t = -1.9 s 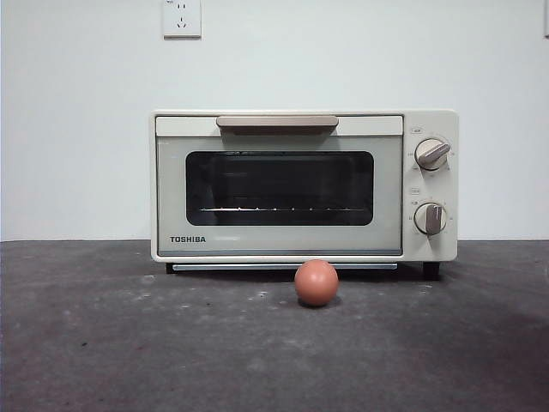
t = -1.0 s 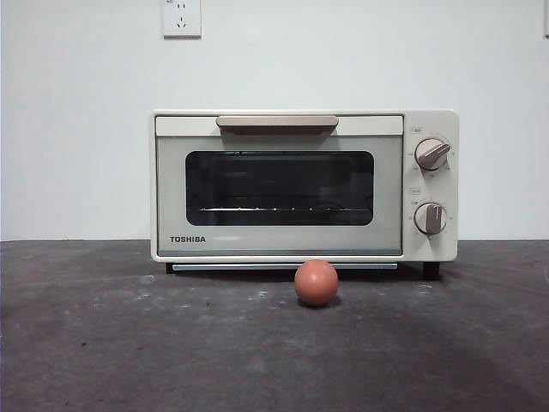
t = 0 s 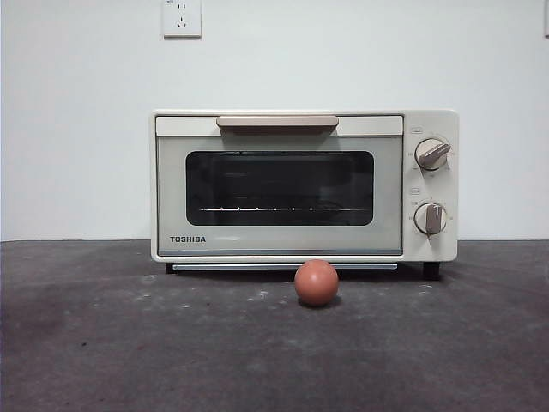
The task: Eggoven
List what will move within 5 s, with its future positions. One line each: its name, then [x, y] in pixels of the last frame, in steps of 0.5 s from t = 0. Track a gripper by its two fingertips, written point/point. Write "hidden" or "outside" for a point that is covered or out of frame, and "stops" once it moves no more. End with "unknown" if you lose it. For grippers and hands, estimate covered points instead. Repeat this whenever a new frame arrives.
brown egg: [317, 282] [317, 282] [317, 282] [317, 282] [317, 282] [319, 282] [331, 264] [384, 93] hidden hidden hidden
left gripper: outside outside outside outside outside outside outside [160, 58]/[164, 51] [210, 78]/[215, 72] [249, 108]/[253, 103] [259, 119]/[264, 114]
right gripper: outside [468, 22]/[527, 92] [326, 165]/[396, 194] [282, 248]/[353, 257] [276, 270]/[346, 274] [286, 286]/[342, 285] [301, 276]/[351, 270] [344, 106]/[408, 102] outside outside outside

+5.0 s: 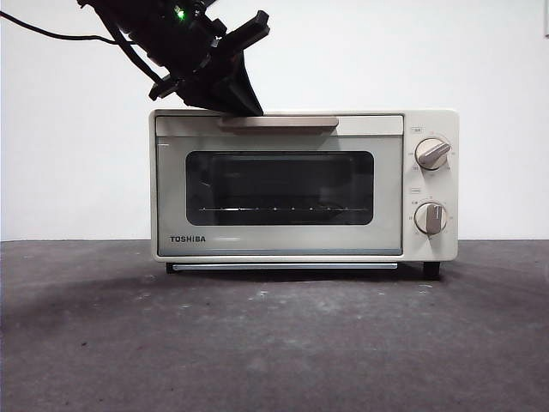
brown egg: hidden hidden hidden hidden [332, 148] [326, 188] [326, 200] stops
toaster oven door: [279, 185] [280, 187] [279, 243] [279, 269] stops
left gripper: [258, 118]/[263, 114] [282, 121]/[287, 115] [312, 144]/[319, 139] [219, 114]/[226, 109] [67, 86]/[76, 78] [32, 68]/[42, 59] [22, 66]/[32, 57] [21, 66]/[32, 58] [27, 62]/[36, 53] [51, 100]/[59, 92] [93, 217]/[99, 210]
right gripper: outside outside outside outside [302, 152]/[351, 151] [299, 194]/[344, 192] [299, 207]/[344, 206] [295, 210]/[347, 210] [294, 179]/[345, 184] [293, 157]/[343, 166] outside

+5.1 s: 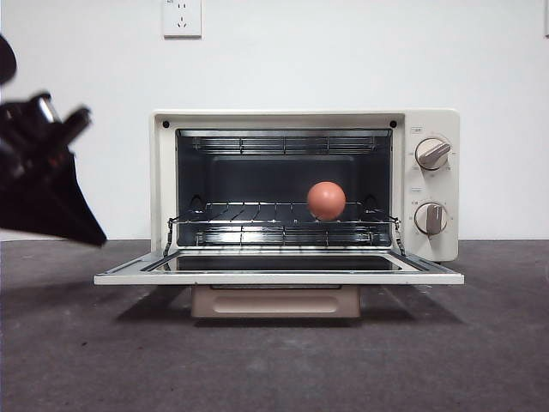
brown egg: [326, 201] [326, 201] [326, 186] [319, 192] stops
toaster oven door: [279, 269] [279, 268] [280, 223] [279, 185] stops
left gripper: [100, 246]/[106, 239] [134, 299]/[140, 292] [145, 251]/[149, 245] [169, 170]/[170, 164] [163, 112]/[166, 107] [95, 35]/[99, 29] outside outside outside outside outside

